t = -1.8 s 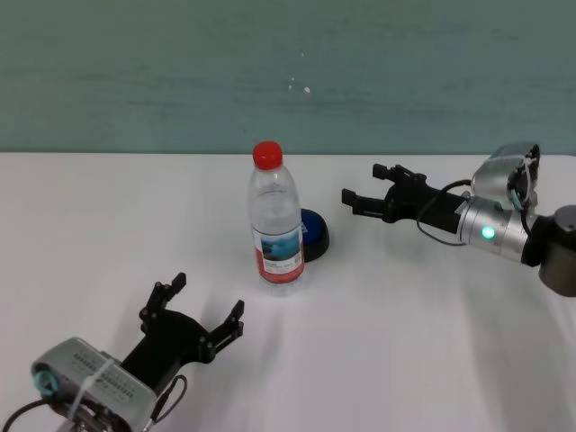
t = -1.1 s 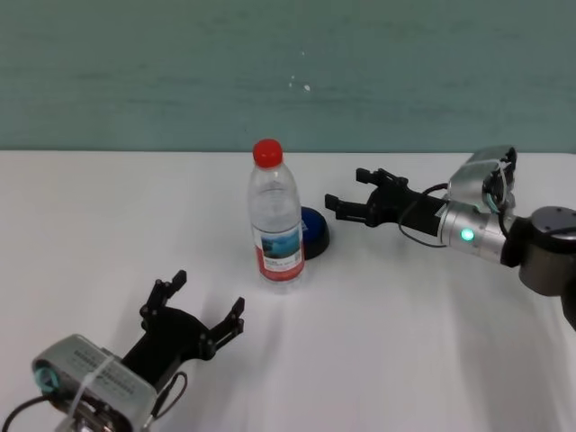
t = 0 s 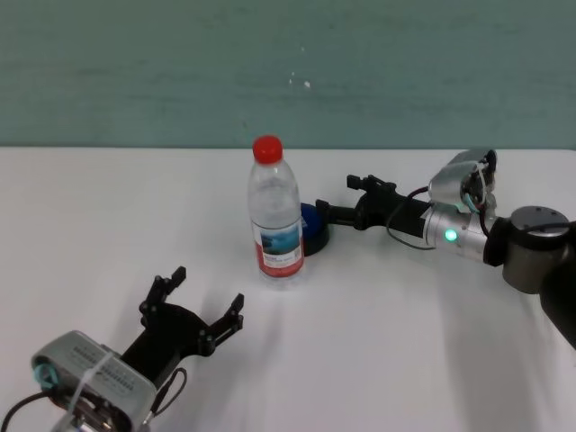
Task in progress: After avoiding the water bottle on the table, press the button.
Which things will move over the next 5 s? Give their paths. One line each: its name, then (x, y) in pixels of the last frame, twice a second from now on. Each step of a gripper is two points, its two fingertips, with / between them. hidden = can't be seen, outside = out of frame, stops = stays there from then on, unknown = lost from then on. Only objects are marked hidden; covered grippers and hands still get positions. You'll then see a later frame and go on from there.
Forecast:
robot's right gripper: (298, 193)/(328, 168) (298, 198)/(327, 174) (294, 198)/(324, 174) (289, 197)/(319, 173) (286, 200)/(315, 176) (287, 200)/(316, 176) (301, 221)/(330, 199) (301, 221)/(330, 200) (295, 213)/(324, 190) (293, 210)/(322, 187) (295, 207)/(324, 184)

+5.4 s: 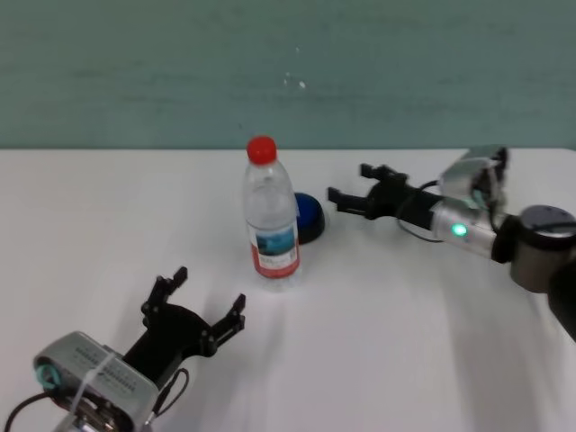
robot's right gripper: (309, 190)/(340, 167) (335, 168)/(369, 144) (367, 174)/(405, 149) (397, 211)/(438, 187) (396, 250)/(440, 227) (376, 258)/(421, 232) (355, 251)/(400, 223) (351, 255)/(395, 227) (357, 261)/(401, 234) stops

